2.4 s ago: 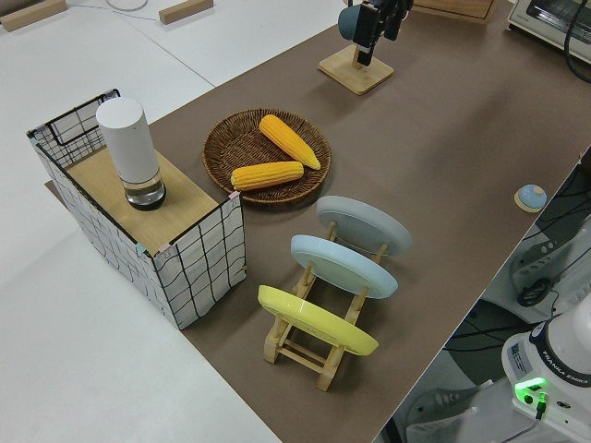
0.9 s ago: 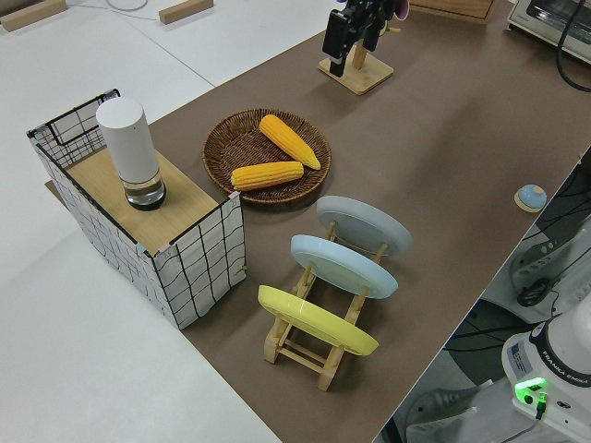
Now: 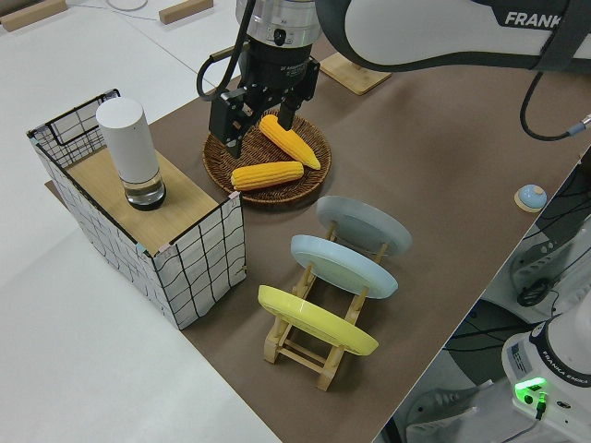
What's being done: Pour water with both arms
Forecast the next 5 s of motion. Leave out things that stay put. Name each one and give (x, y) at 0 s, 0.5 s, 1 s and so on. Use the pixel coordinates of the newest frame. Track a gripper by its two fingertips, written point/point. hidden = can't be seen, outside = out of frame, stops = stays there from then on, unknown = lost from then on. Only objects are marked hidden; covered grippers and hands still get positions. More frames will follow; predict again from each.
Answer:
white and clear water bottle: (132, 153) (132, 153) (132, 153) (132, 153) (132, 153) (132, 151) (133, 144) (134, 138) (152, 124) (196, 99) (241, 74)
left gripper: (235, 156)/(284, 128) (188, 163)/(238, 133) (141, 170)/(191, 138) (110, 181)/(161, 147) (104, 186)/(155, 150) (103, 185)/(152, 151) (108, 176)/(152, 145) (113, 167)/(151, 140) (135, 151)/(169, 127) (182, 125)/(214, 101) (230, 98)/(259, 76)

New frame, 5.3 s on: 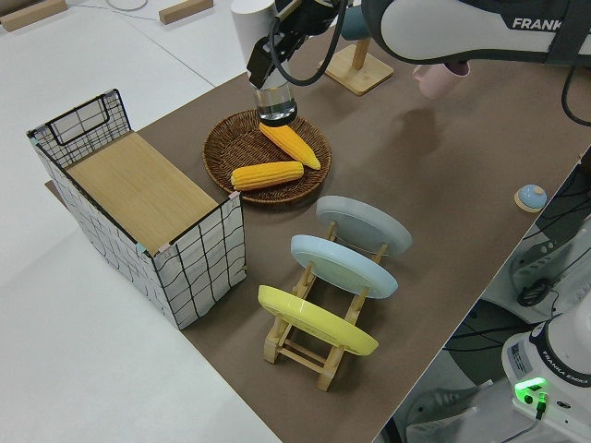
white and clear water bottle: (265, 61) (297, 72) (329, 84) (358, 93) (374, 91) (393, 92) (419, 97) (440, 103) (449, 113) (448, 116) (446, 117)
pink mug: (441, 76) (425, 93) (408, 110) (395, 124) stops
left gripper: (256, 84)/(283, 63) (288, 95)/(313, 74) (321, 105)/(343, 86) (350, 113)/(371, 95) (366, 110)/(385, 92) (385, 109)/(404, 92) (411, 113)/(430, 96) (432, 119)/(450, 102) (440, 128)/(458, 110) stops
right gripper: (458, 73)/(465, 76) (442, 88)/(451, 90) (426, 103)/(437, 105) (413, 114)/(426, 116) outside outside outside outside outside outside outside

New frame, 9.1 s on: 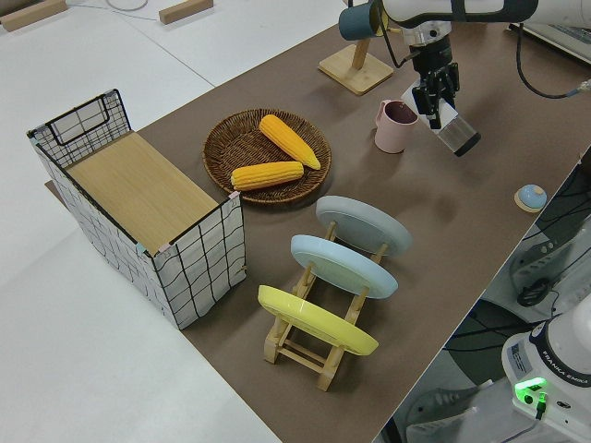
white and clear water bottle: (440, 116) (441, 115) (441, 114) (442, 113) (443, 111) (444, 110) (444, 109) (445, 107) (446, 106) (444, 109) (441, 113)
left gripper: (436, 128)/(452, 110) (436, 127)/(453, 108) (437, 125)/(454, 107) (438, 124)/(454, 105) (438, 123)/(455, 104) (439, 122)/(456, 104) (440, 120)/(456, 103) (441, 118)/(457, 101) (441, 117)/(458, 99) (439, 120)/(456, 103) (437, 126)/(454, 108)

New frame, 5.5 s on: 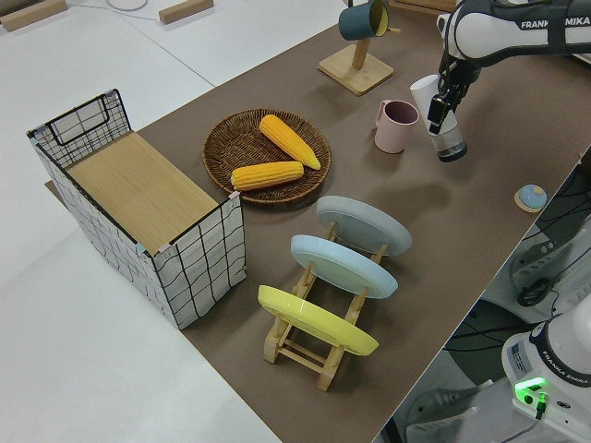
white and clear water bottle: (439, 118) (419, 110) (344, 90) (265, 68) (198, 64) (160, 105) (131, 138) (125, 151) (126, 157) stops
left gripper: (434, 132)/(452, 113) (413, 127)/(432, 108) (336, 109)/(359, 89) (256, 90)/(282, 68) (186, 88)/(216, 65) (144, 132)/(177, 108) (112, 168)/(147, 143) (106, 180)/(142, 154) (106, 187)/(144, 160) (121, 184)/(163, 154) (146, 175)/(194, 140)

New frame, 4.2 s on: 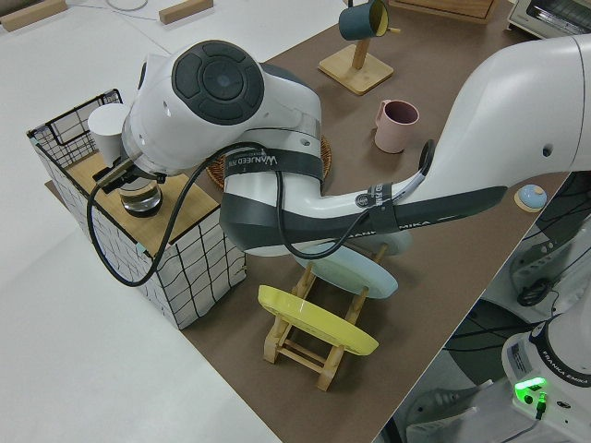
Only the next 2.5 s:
left gripper: (106, 189)/(145, 162) (131, 181)/(175, 148) (156, 172)/(206, 135) (188, 153)/(239, 116) (233, 115)/(277, 83) (279, 76)/(315, 51)

